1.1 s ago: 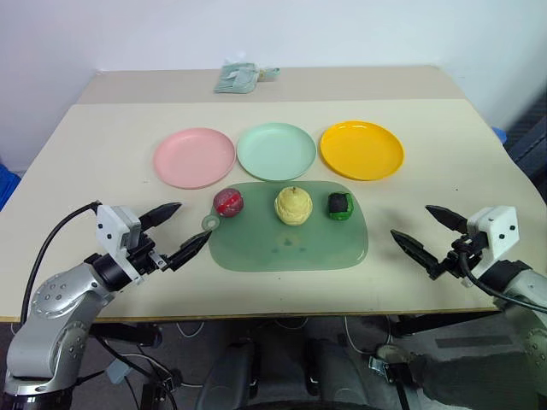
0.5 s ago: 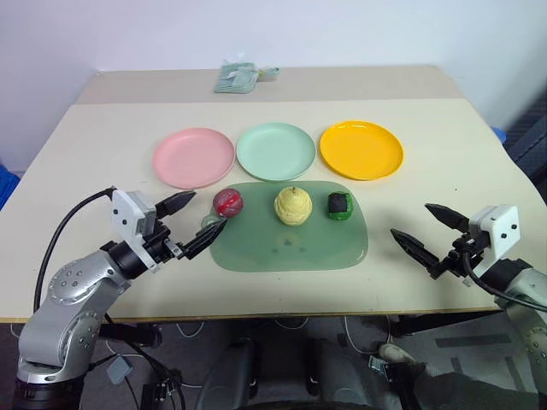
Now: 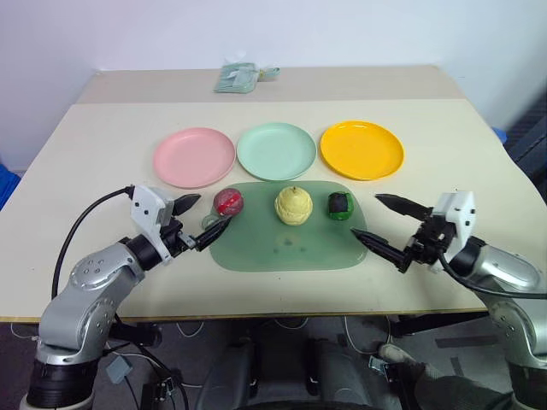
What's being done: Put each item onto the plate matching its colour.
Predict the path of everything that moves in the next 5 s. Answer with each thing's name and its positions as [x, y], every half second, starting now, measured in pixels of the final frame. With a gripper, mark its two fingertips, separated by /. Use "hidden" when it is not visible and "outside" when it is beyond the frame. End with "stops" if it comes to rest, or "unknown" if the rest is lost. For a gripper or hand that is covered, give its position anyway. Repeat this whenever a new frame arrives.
red round fruit: [228, 202] [228, 197] [228, 191] [202, 141] [210, 156] [203, 159] [199, 159] [197, 159] stops
yellow pear: [293, 206] [293, 206] [293, 206] [293, 206] [292, 206] [288, 206] [286, 205] [295, 186] [339, 118] [341, 143] [343, 143]
left gripper: [201, 195]/[232, 216] [206, 187]/[232, 203] [218, 183]/[235, 196] [195, 136]/[211, 142] [199, 151]/[217, 156] [193, 188]/[217, 220] [200, 216]/[216, 259] [203, 212]/[221, 257] [204, 209]/[226, 251] [203, 212]/[227, 252] [214, 207]/[234, 248]
right gripper: [374, 196]/[350, 229] [346, 191]/[328, 230] [333, 183]/[316, 224] [325, 172]/[308, 213] [325, 165]/[303, 201] [306, 169]/[286, 201] [293, 179]/[278, 207] [299, 167]/[286, 188] [345, 101]/[328, 114] [355, 133]/[334, 146] [372, 168]/[350, 187]

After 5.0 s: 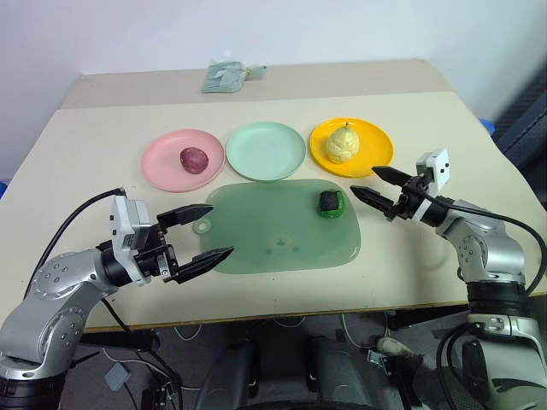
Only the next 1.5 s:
green and black toy fruit: [332, 204] [333, 206] [301, 170] [268, 136]
left gripper: [214, 207]/[234, 248] [215, 208]/[233, 249] [209, 214]/[231, 255] [203, 220]/[228, 259]
right gripper: [372, 168]/[350, 187] [337, 194]/[315, 216] [304, 159]/[282, 177] [270, 126]/[249, 141]

